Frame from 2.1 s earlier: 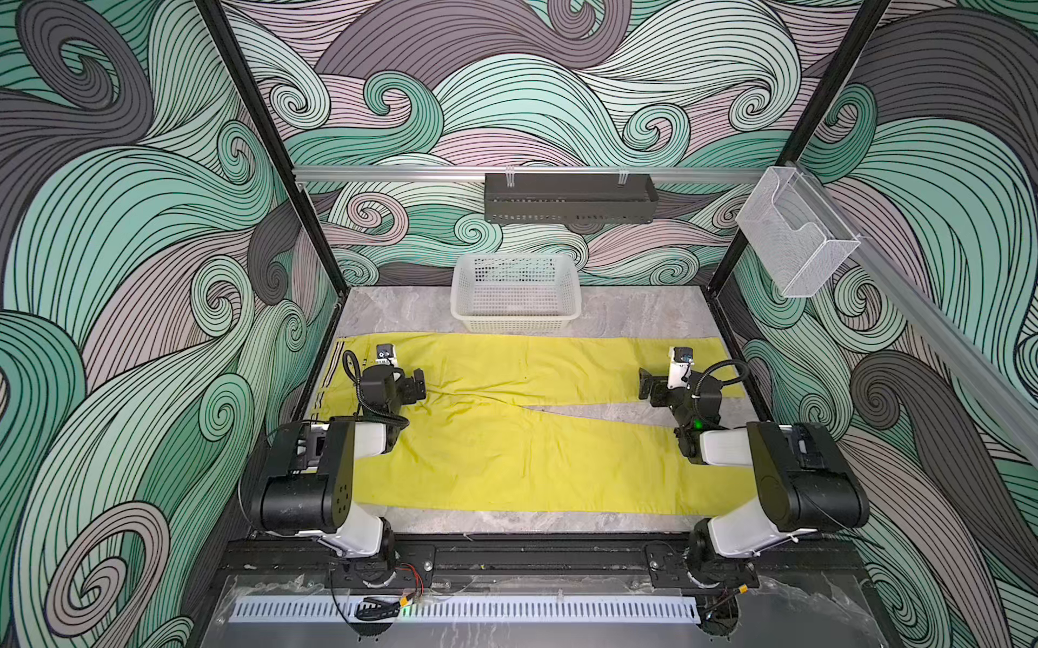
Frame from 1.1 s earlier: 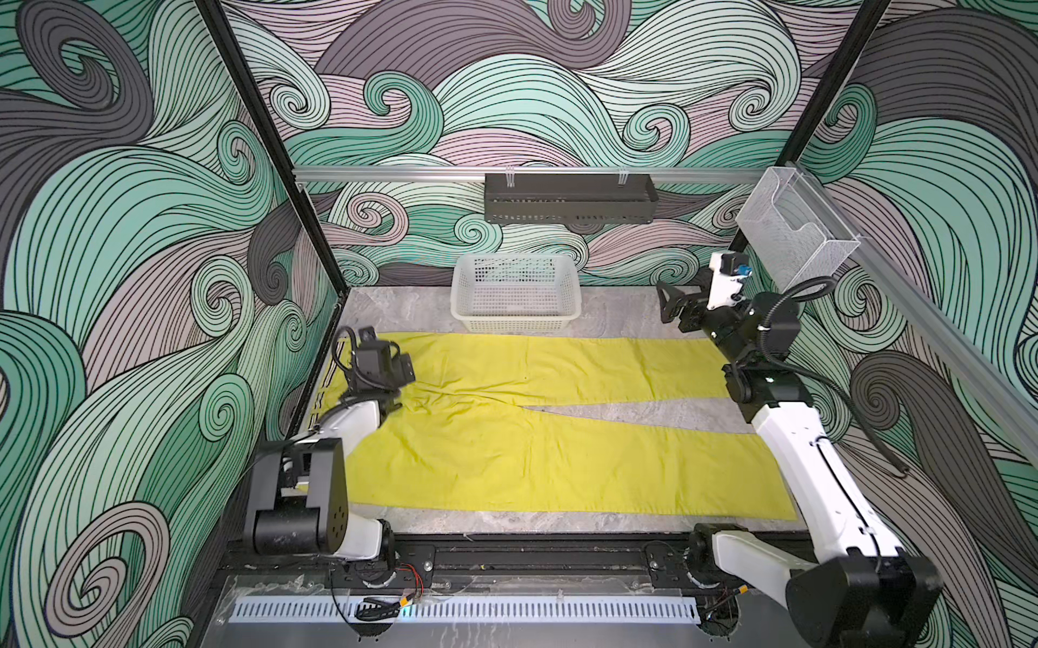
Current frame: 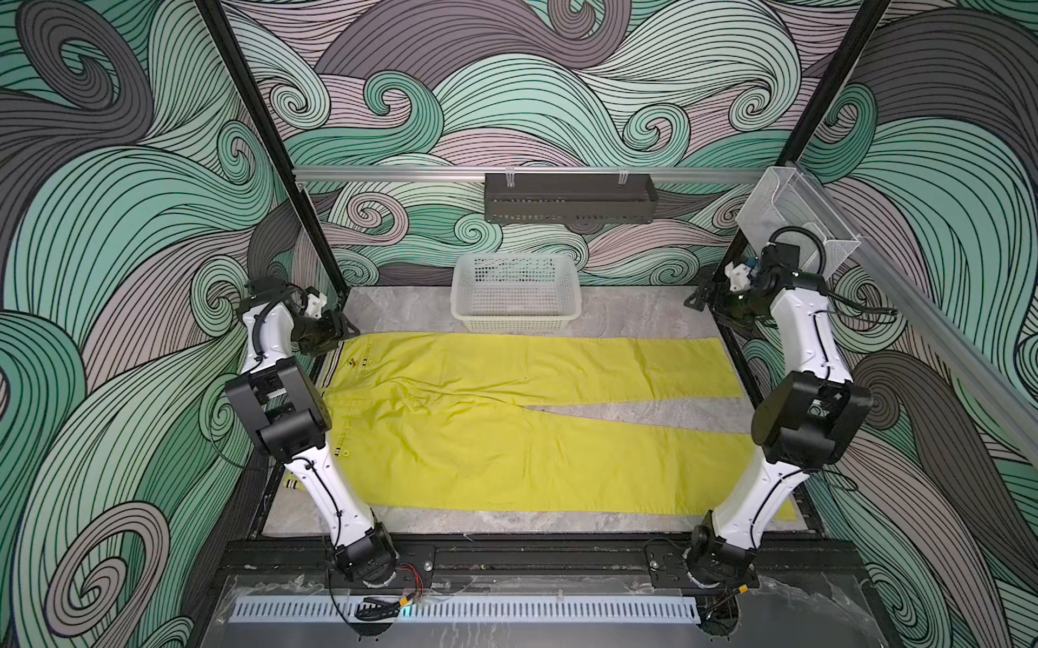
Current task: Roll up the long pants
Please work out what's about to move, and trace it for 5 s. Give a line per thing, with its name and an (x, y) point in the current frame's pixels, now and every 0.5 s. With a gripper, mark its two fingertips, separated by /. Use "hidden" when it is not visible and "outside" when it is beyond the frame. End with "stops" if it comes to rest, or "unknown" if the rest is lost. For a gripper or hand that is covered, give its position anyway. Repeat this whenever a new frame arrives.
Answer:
robot's left gripper: (337, 344)/(358, 332) (320, 346)/(344, 342) (334, 339)/(352, 339) (340, 342)/(346, 342) (340, 342)/(342, 342) (340, 344)/(342, 344) (341, 344)/(343, 344) (341, 344)/(343, 344) (342, 344)/(343, 344) (337, 339)/(339, 339) (327, 328)/(329, 328)
robot's right gripper: (687, 304)/(720, 319) (686, 322)/(720, 334) (668, 319)/(700, 330) (673, 322)/(705, 330) (680, 328)/(712, 334) (694, 327)/(722, 337) (713, 345)/(744, 346) (712, 336)/(730, 338) (716, 337)/(717, 337) (702, 335)/(703, 335) (730, 302)/(732, 302)

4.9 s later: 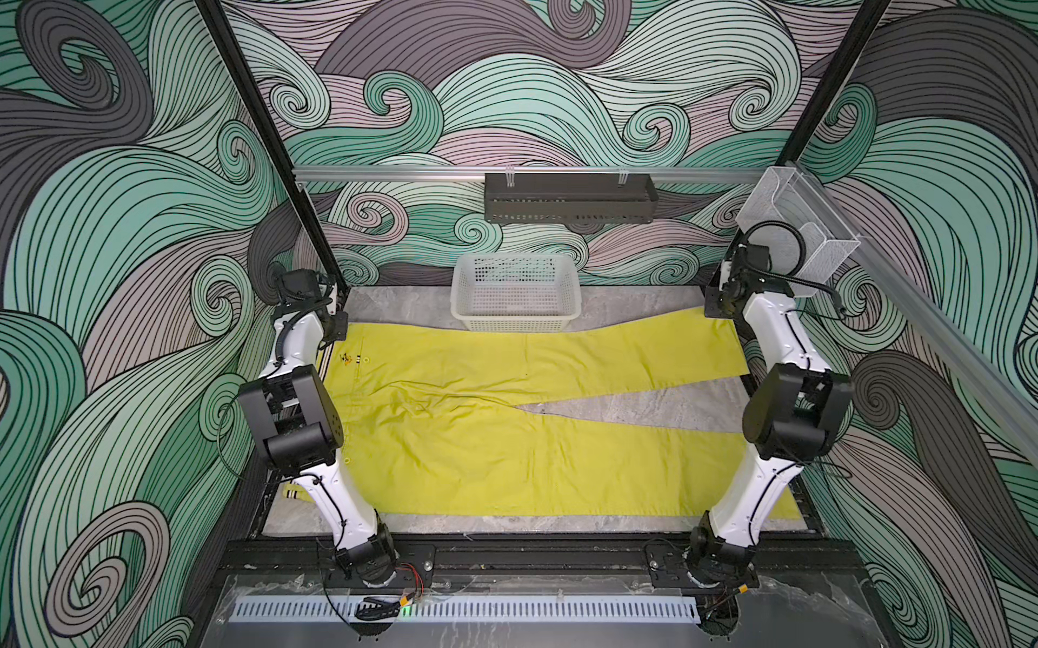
yellow long pants: (521, 424) (525, 418) (532, 423) (534, 427) (536, 432) (546, 452) (540, 461) (539, 466) (540, 471) stops
robot's left gripper: (328, 329)/(330, 329) (314, 325)/(317, 325) (308, 355)/(310, 354) (307, 357)/(310, 356) (300, 381)/(302, 379) (268, 440)/(270, 437) (282, 380)/(284, 379) (275, 403)/(278, 401) (234, 498)/(262, 452) (265, 460)/(304, 418) (304, 285)/(354, 277)
robot's right gripper: (722, 306)/(723, 306) (770, 314)/(771, 314) (796, 334)/(797, 334) (772, 334)/(774, 335) (785, 362)/(787, 362) (845, 435)/(847, 437) (798, 383)/(799, 384) (872, 434)/(873, 435) (834, 458)/(835, 460) (840, 435)/(842, 436) (746, 391)/(748, 391)

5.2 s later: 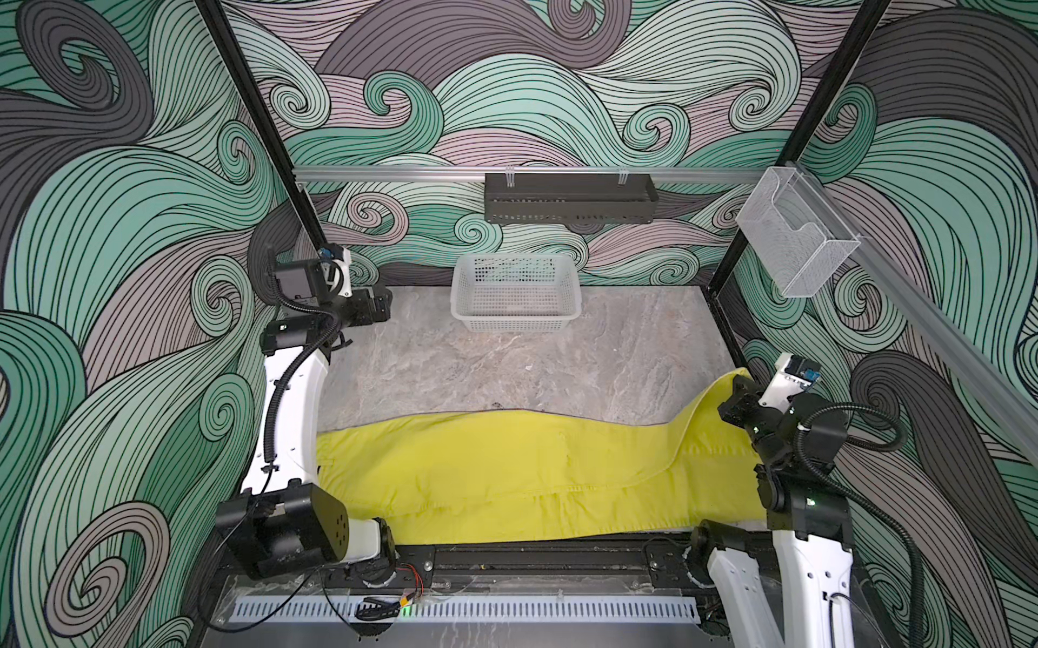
yellow long pants: (532, 475) (529, 476) (529, 475) (529, 475) (518, 411) (518, 399) stops
robot's left gripper: (348, 301)/(391, 296) (426, 406)/(460, 408) (493, 452)/(516, 474) (502, 467)/(528, 487) (501, 400)/(525, 413) (469, 401)/(493, 418) (402, 424)/(437, 433) (390, 400)/(423, 401) (390, 385)/(419, 386) (393, 378)/(422, 378) (421, 350)/(443, 342)
robot's right gripper: (735, 376)/(737, 377) (725, 414)/(726, 415) (735, 395)/(737, 395) (736, 385)/(737, 385) (738, 341)/(739, 342) (748, 324)/(749, 324) (762, 337)/(764, 338) (778, 341)/(779, 341) (756, 353)/(759, 354) (740, 322)/(765, 319) (680, 375)/(688, 387)

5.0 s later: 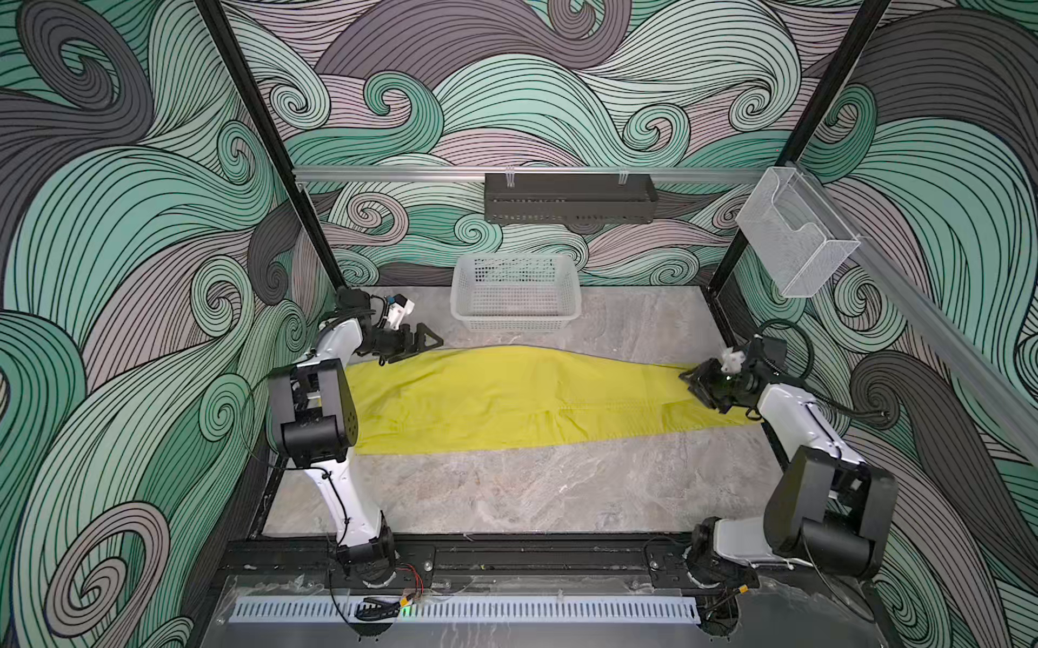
robot's left gripper: (421, 350)/(443, 342) (436, 333)/(457, 327) (432, 331)/(454, 327) (430, 332)/(454, 329) (429, 330)/(453, 327) (428, 328)/(452, 326) (428, 330)/(452, 328) (428, 329)/(453, 328) (426, 329)/(452, 328) (426, 331)/(451, 329) (422, 341)/(448, 338)
robot's right gripper: (680, 375)/(688, 387) (687, 396)/(698, 412) (699, 379)/(712, 397) (704, 367)/(705, 368) (702, 316)/(703, 317) (688, 370)/(689, 370) (688, 340)/(689, 340) (684, 407)/(688, 408) (646, 417)/(666, 428) (700, 414)/(710, 437) (739, 392)/(757, 404)

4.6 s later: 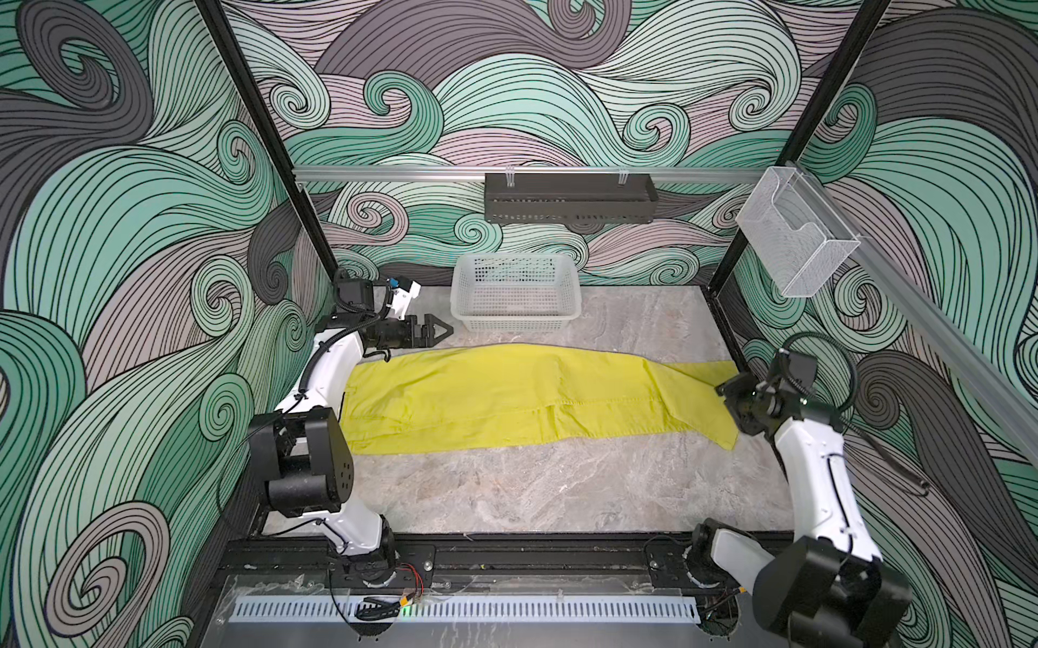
robot's left gripper: (426, 332)/(452, 330) (421, 345)/(448, 341) (424, 349)/(449, 343) stops
robot's right gripper: (721, 385)/(735, 408) (733, 407)/(752, 419) (736, 414)/(745, 418) (740, 411)/(741, 411) (743, 402)/(749, 405) (737, 395)/(756, 401) (747, 396)/(748, 397) (751, 389)/(756, 391) (736, 393)/(752, 398) (741, 395)/(743, 395) (753, 365)/(754, 366)

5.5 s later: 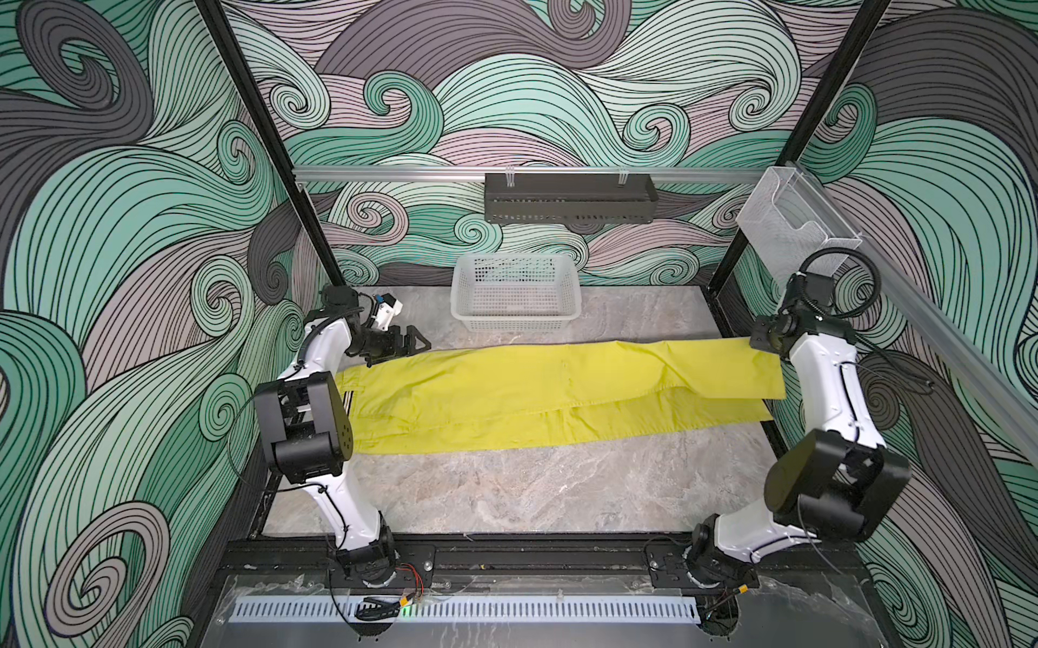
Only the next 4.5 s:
yellow long pants: (547, 394) (563, 394) (563, 394) (561, 395) (561, 395) (562, 395) (569, 389) (569, 392) (566, 394) (553, 399)
robot's left gripper: (402, 353)/(430, 346) (352, 392)/(392, 386) (337, 408)/(369, 395) (345, 408)/(375, 394) (348, 418)/(374, 406) (357, 413)/(359, 412) (343, 402)/(345, 401) stops
robot's right gripper: (777, 338)/(779, 338) (789, 307)/(791, 308) (786, 303)/(788, 304) (778, 316)/(780, 317) (783, 314)/(785, 314) (782, 314)/(784, 314) (814, 294)/(816, 294) (834, 302)/(836, 303) (822, 321)/(824, 321) (821, 340)/(824, 341)

